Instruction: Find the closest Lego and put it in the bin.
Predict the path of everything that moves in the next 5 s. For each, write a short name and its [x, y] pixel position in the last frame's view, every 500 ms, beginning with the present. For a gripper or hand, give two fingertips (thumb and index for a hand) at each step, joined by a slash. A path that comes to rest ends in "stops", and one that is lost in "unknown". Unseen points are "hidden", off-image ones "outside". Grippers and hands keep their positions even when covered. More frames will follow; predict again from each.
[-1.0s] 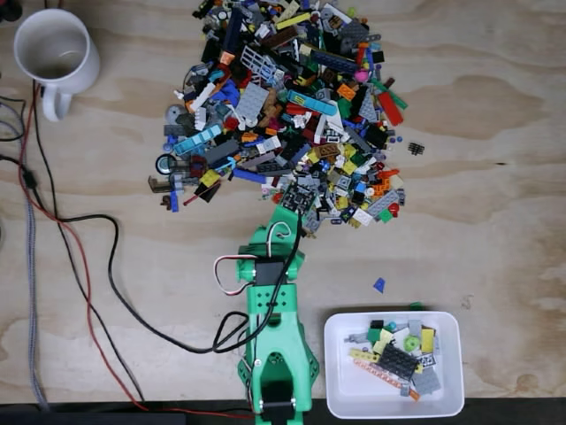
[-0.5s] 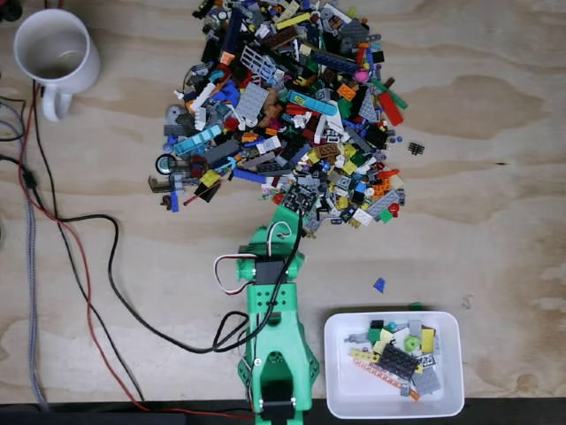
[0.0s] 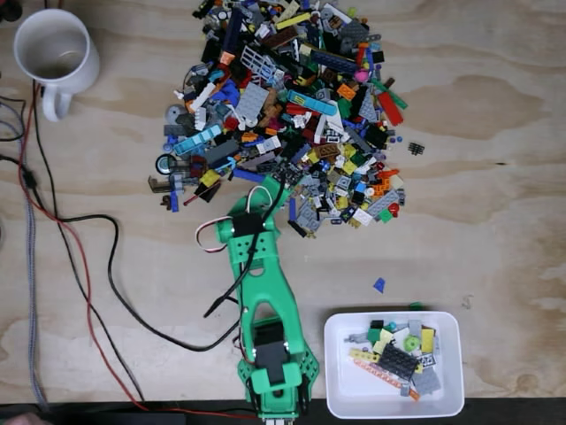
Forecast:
human hand: outside [37, 423]/[19, 411] [45, 423]/[28, 407] [52, 422]/[35, 405] [56, 422]/[38, 405] [58, 422]/[40, 405] outside outside outside outside outside
gripper: [259, 224]/[252, 229] [260, 205]/[252, 209] [267, 204]/[261, 207] [267, 204]/[261, 207] [273, 202]/[268, 205] [272, 200]/[269, 202] [272, 203]/[269, 205] [298, 223]/[294, 224] [365, 293]/[360, 293] [391, 343]/[386, 342] [392, 302]/[377, 303]

